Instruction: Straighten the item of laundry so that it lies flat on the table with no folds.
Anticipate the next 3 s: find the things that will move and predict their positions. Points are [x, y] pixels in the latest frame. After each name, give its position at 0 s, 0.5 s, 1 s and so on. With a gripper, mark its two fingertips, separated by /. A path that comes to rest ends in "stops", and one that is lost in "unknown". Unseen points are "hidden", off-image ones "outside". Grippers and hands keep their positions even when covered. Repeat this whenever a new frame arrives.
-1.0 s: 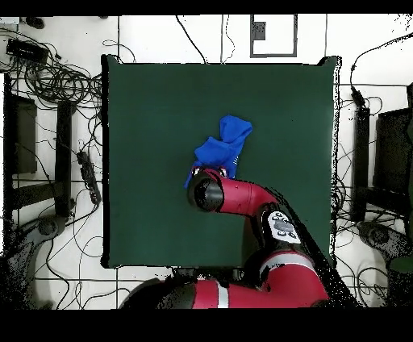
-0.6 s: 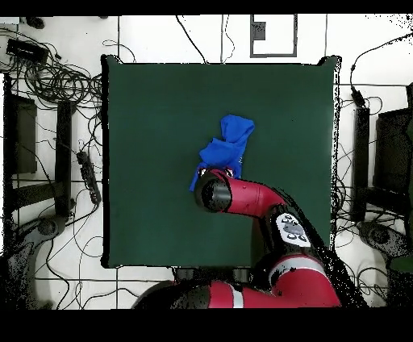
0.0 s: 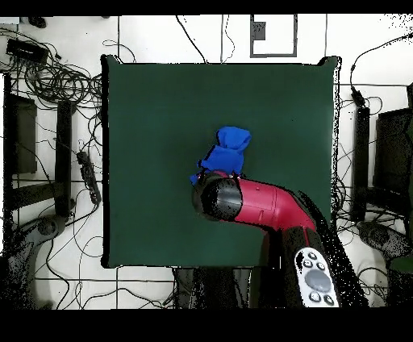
blue garment: [221, 165] [224, 161] [214, 158] [211, 156] stops
gripper: [221, 178]/[221, 178] [224, 175]/[224, 175] [214, 173]/[215, 173] [208, 167]/[223, 167] [207, 166]/[222, 166] [196, 167]/[209, 166] [194, 160]/[206, 160]

